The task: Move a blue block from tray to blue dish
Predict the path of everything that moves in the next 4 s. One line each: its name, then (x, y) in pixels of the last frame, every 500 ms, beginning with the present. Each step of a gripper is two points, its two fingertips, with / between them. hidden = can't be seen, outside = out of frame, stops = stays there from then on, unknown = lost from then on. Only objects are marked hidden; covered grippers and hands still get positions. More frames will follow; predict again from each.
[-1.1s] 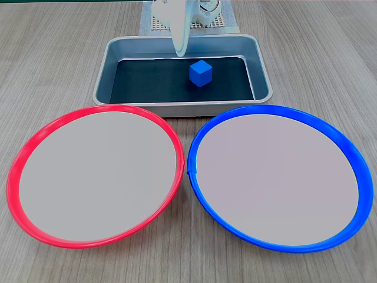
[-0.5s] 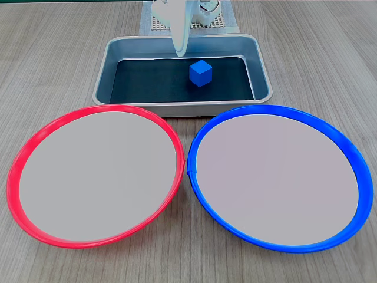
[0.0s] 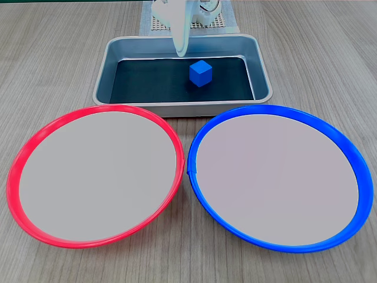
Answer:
blue block: (201, 73) (201, 73) (201, 73) (199, 69) (239, 98) (306, 204) (282, 195) stops
white robot gripper: (181, 56)/(180, 51) (177, 27)/(184, 25) (182, 58)/(209, 70) (188, 71)/(204, 78) (220, 103)/(244, 109) (254, 147)/(301, 168) (218, 69)/(216, 65) (191, 56)/(190, 51) (190, 57)/(190, 51)

